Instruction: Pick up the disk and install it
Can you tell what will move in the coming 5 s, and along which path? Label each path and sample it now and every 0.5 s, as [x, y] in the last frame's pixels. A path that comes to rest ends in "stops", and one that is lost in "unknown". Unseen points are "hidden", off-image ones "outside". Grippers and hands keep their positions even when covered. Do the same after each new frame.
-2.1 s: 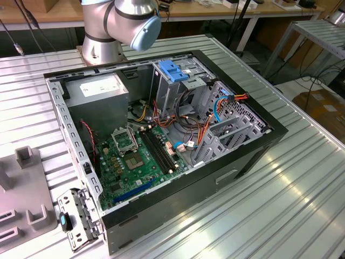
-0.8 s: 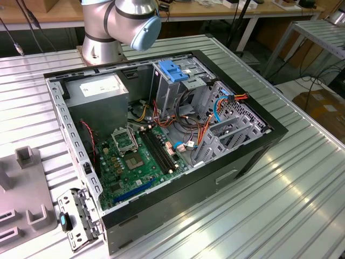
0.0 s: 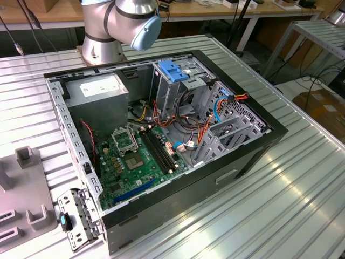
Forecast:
hard disk in blue caddy: hidden hidden hidden hidden hidden hidden hidden [2, 78] [3, 75] [4, 69] [5, 66]

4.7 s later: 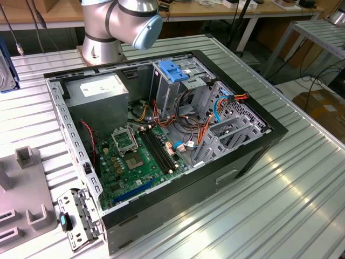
hard disk in blue caddy: [4, 67] [5, 64] [5, 61] [6, 58] [7, 55] [8, 52] [9, 50] [10, 48] [11, 47] stops

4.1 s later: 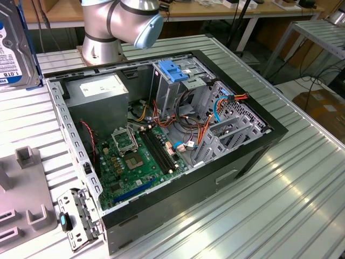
hard disk in blue caddy: [11, 46] [12, 46] [13, 45] [14, 45] [15, 44] [17, 44] [19, 44] [21, 44] [23, 44] stops

